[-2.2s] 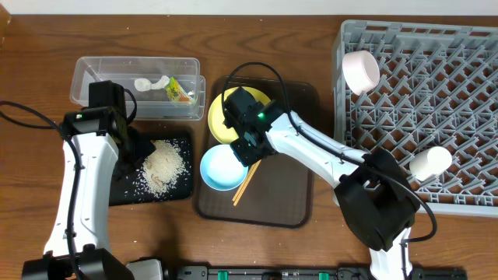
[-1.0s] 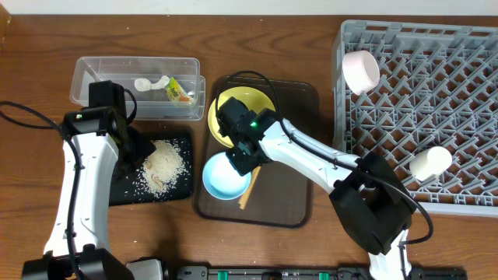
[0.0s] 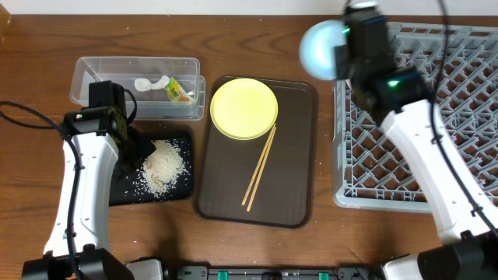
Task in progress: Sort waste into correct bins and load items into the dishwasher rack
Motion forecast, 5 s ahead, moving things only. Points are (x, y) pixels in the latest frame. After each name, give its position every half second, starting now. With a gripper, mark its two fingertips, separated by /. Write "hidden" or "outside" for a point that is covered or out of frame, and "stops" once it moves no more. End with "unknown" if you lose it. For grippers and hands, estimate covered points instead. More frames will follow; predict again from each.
light blue bowl: (327, 50) hidden hidden hidden hidden (400, 94) stops
wooden chopstick: (262, 169) (262, 169) (262, 169) (262, 169) (262, 169) (262, 169) (262, 169) (262, 169) (270, 170) (282, 170) (315, 155)
robot's right gripper: (367, 43)/(367, 43) (468, 37)/(468, 37) (456, 55)/(456, 55) (440, 66)/(440, 66) (412, 76)/(430, 75) (348, 78)/(368, 77) (277, 132)/(294, 127) (256, 172)/(272, 168) (263, 180)/(276, 179) (282, 177)/(282, 177) (313, 145)/(313, 145)

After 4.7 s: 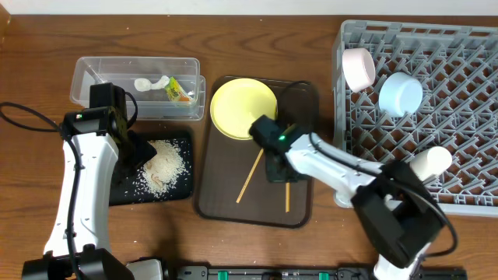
wooden chopstick: (288, 167) (333, 146) (353, 144) (353, 151) stops
wooden chopstick: (256, 163) (256, 163) (256, 163) (256, 163) (256, 163) (260, 165) (275, 165) (306, 157) (345, 143) (352, 151) (352, 151)
robot's right gripper: (290, 174)/(290, 174) (338, 142)/(338, 142) (354, 146)/(357, 146) (341, 122)/(357, 123) (272, 135)/(289, 133) (252, 165)/(268, 163) (275, 168)/(277, 168) (303, 135)/(303, 135) (364, 125)/(364, 125) (352, 124)/(371, 124) (295, 93)/(317, 91)

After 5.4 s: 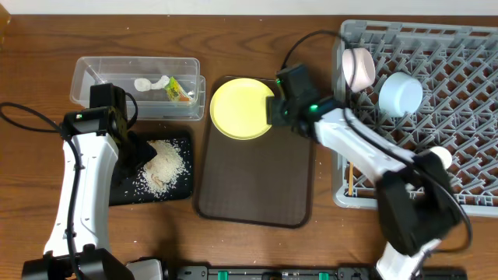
yellow plate: (244, 109) (247, 110) (284, 100) (317, 94) (334, 103) (350, 113) (364, 120) stops
robot's left gripper: (122, 180)/(144, 161) (122, 180)/(144, 161) (122, 180)/(144, 161) (122, 180)/(144, 161) (123, 180)/(144, 161) (123, 180)/(144, 161) (123, 180)/(144, 161) (149, 173)/(179, 161) (154, 194)/(192, 188) (136, 189)/(178, 183) (129, 196)/(173, 191)
robot's right gripper: (269, 109)/(290, 108) (277, 118)/(282, 119) (304, 105)/(304, 105) (378, 85)/(378, 85) (423, 96)/(423, 96) (388, 98)/(402, 97) (371, 102)/(411, 107) (358, 133)/(402, 142) (349, 158)/(390, 164) (364, 173)/(407, 178) (365, 180)/(407, 187)

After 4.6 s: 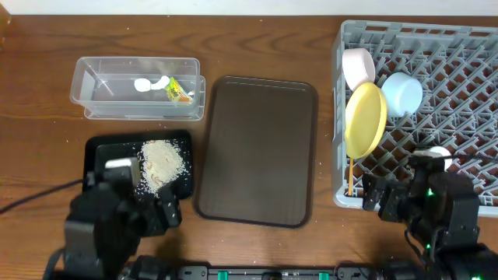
robot's left gripper: (132, 191)/(175, 185) (129, 196)/(173, 191) (129, 197)/(173, 191) (129, 197)/(173, 192) (129, 197)/(173, 192) (129, 197)/(173, 192) (129, 197)/(173, 192) (129, 197)/(173, 192) (119, 200)/(163, 191) (124, 176)/(161, 165) (130, 162)/(167, 153)
robot's right gripper: (365, 177)/(407, 183) (365, 180)/(407, 187) (369, 180)/(413, 187) (371, 168)/(416, 168) (360, 156)/(404, 152) (354, 162)/(397, 156) stops

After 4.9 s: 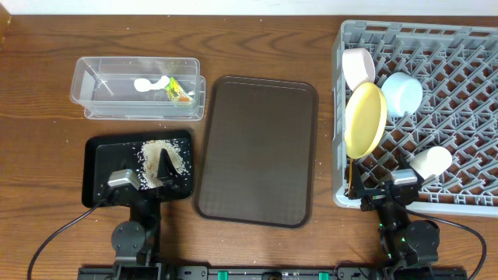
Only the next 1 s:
robot's left gripper: (127, 160)/(163, 151) (137, 162)/(174, 157) (137, 162)/(174, 157)

